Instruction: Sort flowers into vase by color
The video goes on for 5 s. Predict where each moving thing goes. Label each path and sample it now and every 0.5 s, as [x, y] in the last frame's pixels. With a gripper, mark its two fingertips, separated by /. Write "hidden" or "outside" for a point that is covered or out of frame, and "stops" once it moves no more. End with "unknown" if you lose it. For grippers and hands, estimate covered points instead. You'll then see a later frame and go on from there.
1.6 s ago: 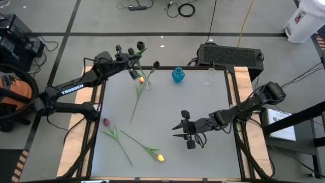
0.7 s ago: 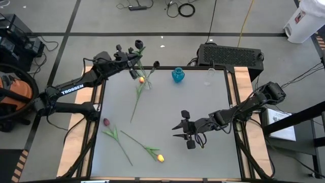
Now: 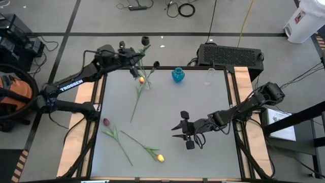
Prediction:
black tulip: [143, 52] [145, 52] [148, 52] [150, 53] [152, 55] [154, 56] [156, 64] [158, 71] stops
robot's left gripper: [144, 54]/[144, 55] [148, 53]/[148, 54] [147, 54]/[147, 54] [149, 54]/[150, 55] [151, 55]/[151, 56] [150, 55]/[152, 57] [151, 56]/[152, 58] [149, 54]/[150, 57] [136, 55]/[138, 58] [125, 72]/[127, 74] [120, 84]/[121, 86]

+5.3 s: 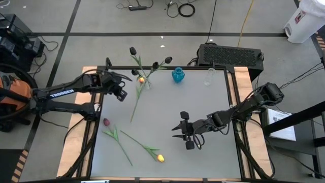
robot's left gripper: [120, 88]/[122, 89] [129, 89]/[131, 90] [133, 96]/[135, 97] [128, 100]/[130, 101] [128, 106]/[130, 107] [133, 102]/[135, 103] [134, 107]/[136, 107] [132, 111]/[134, 112] stops

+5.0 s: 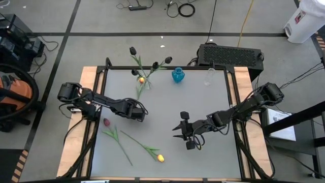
yellow tulip: [138, 97] [139, 98] [135, 101] [133, 105] [139, 115] [145, 121] [154, 114] [163, 106] [178, 105] [185, 109] [187, 110]
robot's left gripper: [132, 113]/[134, 114] [133, 115]/[133, 115] [130, 118]/[130, 118] [124, 123]/[124, 124] [121, 135]/[121, 135] [128, 137]/[128, 137] [138, 129]/[138, 129] [145, 118]/[145, 118] [158, 114]/[158, 114] [164, 116]/[164, 116] [166, 117]/[166, 117]
robot's right gripper: [173, 136]/[172, 131] [173, 136]/[172, 131] [173, 136]/[172, 131] [174, 136]/[173, 131] [172, 136]/[171, 131] [170, 133]/[169, 128] [169, 133]/[169, 127] [176, 127]/[175, 121] [177, 120]/[177, 114] [178, 116]/[178, 109] [178, 115]/[178, 109]

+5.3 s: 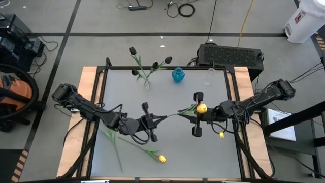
yellow tulip: [188, 111] [186, 115] [186, 113] [201, 102] [214, 85] [223, 68] [225, 61] [221, 57] [215, 57] [209, 62] [207, 69]
robot's left gripper: [166, 117]/[166, 117] [165, 115]/[166, 117] [156, 107]/[158, 110] [137, 97]/[139, 100] [124, 91]/[126, 93] [122, 93]/[125, 95] [123, 94]/[126, 96] stops
robot's right gripper: [178, 113]/[178, 111] [178, 113]/[178, 113] [178, 114]/[178, 114] [193, 102]/[193, 102] [208, 84]/[208, 83] [218, 67]/[218, 67] [222, 62]/[222, 62] [217, 60]/[217, 60] [211, 61]/[211, 61] [208, 63]/[212, 61] [211, 68]/[217, 64]

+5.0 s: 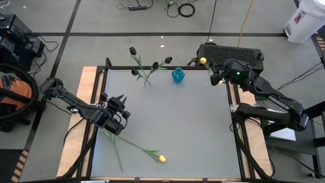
yellow tulip: [145, 150] [145, 150] [145, 150] [145, 150] [145, 150] [145, 150] [145, 150] [145, 150] [149, 142] [154, 126] [159, 109]
robot's left gripper: [124, 95]/[127, 97] [129, 110]/[130, 113] [140, 132]/[139, 136] [141, 141]/[140, 144] [142, 146]/[141, 150] [144, 148]/[143, 151] [144, 148]/[143, 151] [144, 150]/[144, 150] [148, 145]/[147, 145] [151, 126]/[151, 126] [157, 108]/[157, 108]
robot's right gripper: [211, 68]/[217, 64] [207, 76]/[212, 71] [201, 86]/[204, 80] [197, 94]/[199, 87] [195, 95]/[197, 89] [192, 97]/[194, 90] [191, 98]/[193, 92] [190, 99]/[192, 92] [190, 98]/[192, 92] [190, 99]/[192, 92] [186, 101]/[187, 93]

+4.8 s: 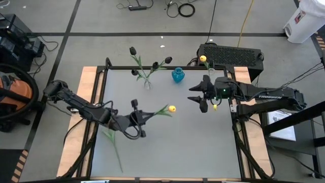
yellow tulip: [156, 113] [163, 103] [166, 104] [168, 104] [171, 104] [174, 106] [176, 107] [178, 107] [179, 107] [178, 106] [188, 99]
robot's left gripper: [154, 114]/[154, 114] [160, 105]/[160, 105] [163, 105]/[163, 106] [164, 105]/[164, 106] [169, 106]/[169, 106] [169, 109]/[169, 109] [173, 109]/[173, 109] [174, 110]/[174, 110] [174, 110]/[174, 110] [174, 109]/[174, 110] [171, 102]/[172, 107]
robot's right gripper: [188, 98]/[189, 90] [186, 105]/[185, 96] [179, 107]/[178, 97] [175, 106]/[174, 98] [176, 109]/[175, 103] [176, 110]/[175, 102] [172, 111]/[171, 103] [172, 111]/[171, 103] [172, 109]/[171, 105] [172, 107]/[172, 107] [180, 101]/[180, 101]

